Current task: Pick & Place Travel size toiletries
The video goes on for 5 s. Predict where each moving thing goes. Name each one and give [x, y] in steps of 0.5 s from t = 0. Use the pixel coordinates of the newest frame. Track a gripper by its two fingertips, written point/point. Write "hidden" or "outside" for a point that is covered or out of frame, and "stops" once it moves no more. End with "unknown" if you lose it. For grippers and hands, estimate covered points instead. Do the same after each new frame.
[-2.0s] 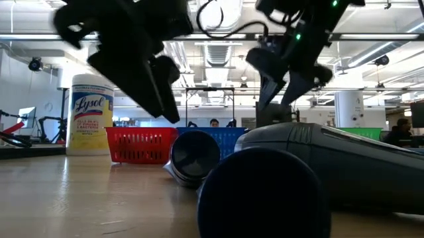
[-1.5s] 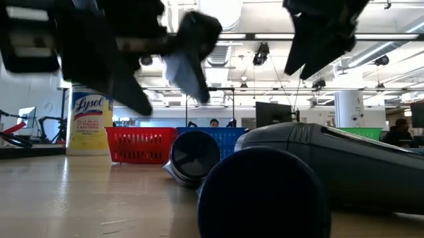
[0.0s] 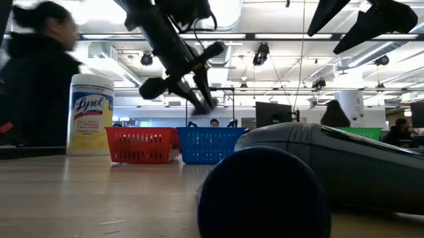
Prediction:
small tube with black cap: [204, 108] [209, 144] [211, 153] stops
toothpaste tube with blue cap: [263, 202] [263, 202] [263, 202] [263, 202] [229, 196] [192, 126] [205, 58] [202, 108] [208, 130] [215, 151] [215, 151]
robot's left gripper: [205, 108]/[213, 104] [213, 85]/[222, 74] [179, 81]/[122, 98] [298, 115]/[213, 147] [257, 226]/outside [212, 136]/[200, 136] [221, 63]/[225, 58] [209, 109]/[215, 106] [206, 100]/[219, 89] [164, 69]/[173, 54] [130, 93]/[129, 81]
robot's right gripper: [309, 36]/[333, 52] [320, 43]/[343, 59] [339, 46]/[352, 62] [354, 40]/[364, 60] [356, 41]/[364, 60] [345, 36]/[357, 55] [336, 34]/[361, 50] [332, 33]/[358, 49] [343, 26]/[351, 55] [351, 106]/[342, 126] [316, 187]/[325, 182]

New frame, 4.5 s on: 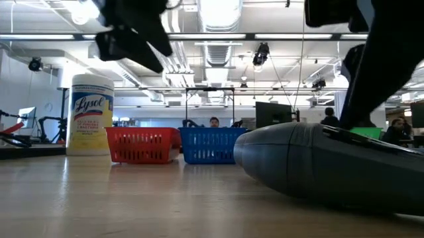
dark grey bottle with glossy label: [337, 168] [333, 168] [330, 169] stops
dark grey bottle with barcode: hidden hidden hidden [281, 48] [266, 9] [257, 4] [250, 3] [242, 1] [242, 1] [239, 3] [197, 33]
robot's left gripper: [164, 69]/[173, 54] [130, 93]/[129, 81] [137, 77]/[112, 68] [179, 12]/[156, 12] outside outside outside outside/[246, 2] outside/[244, 3] outside [221, 32]/[213, 45]
robot's right gripper: [351, 106]/[342, 126] [316, 187]/[325, 182] [308, 179]/[313, 175] [278, 59]/[285, 80] outside/[269, 23] outside/[268, 19] outside/[264, 18] outside/[264, 13] outside/[264, 14] outside/[261, 15] outside/[273, 28]

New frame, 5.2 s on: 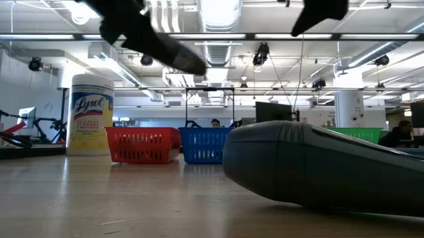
dark grey bottle with barcode: [170, 53] [136, 110] [138, 93] [138, 94] [149, 101] [153, 117] [157, 132] [156, 139] stops
robot's left gripper: [174, 51]/[176, 57] [129, 112]/[147, 108] [132, 87]/[138, 81] [129, 110]/[127, 100] [153, 106]/[145, 96] [155, 129]/[143, 118] [166, 120]/[154, 114] [166, 113]/[155, 116] [201, 36]/[165, 22] [278, 84]/[244, 44] [303, 194]/[282, 209]
robot's right gripper: outside/[293, 33] [292, 22]/[309, 38] [300, 22]/[315, 37] [299, 21]/[315, 37] [298, 21]/[316, 37] [296, 30]/[316, 47] [298, 33]/[316, 48] [299, 33]/[316, 48] [330, 43]/[335, 64] [391, 13]/[391, 42] [417, 22]/[414, 48]

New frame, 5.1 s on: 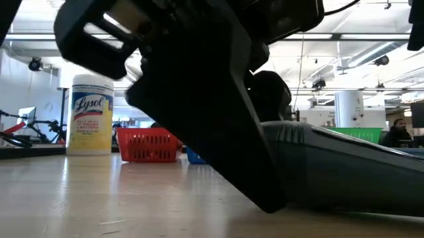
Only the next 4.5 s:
dark grey bottle with glossy label: [328, 169] [258, 125] [137, 93] [141, 112] [141, 124] [138, 126] stops
robot's left gripper: [304, 194]/[285, 210] [244, 143]/[241, 144] [120, 97]/[139, 88] [137, 122]/[157, 116] [130, 122]/[162, 114] [135, 83]/[160, 69] [164, 10]/outside [140, 22]/outside [109, 62]/[102, 34] [100, 109]/[99, 90]
robot's right gripper: [419, 24]/[416, 49] [406, 30]/[410, 48] [366, 30]/[390, 44] [364, 32]/[387, 45] [364, 34]/[388, 46] [351, 1]/[364, 23] outside outside/[321, 6] [345, 19]/[333, 39] [343, 49]/[330, 67]

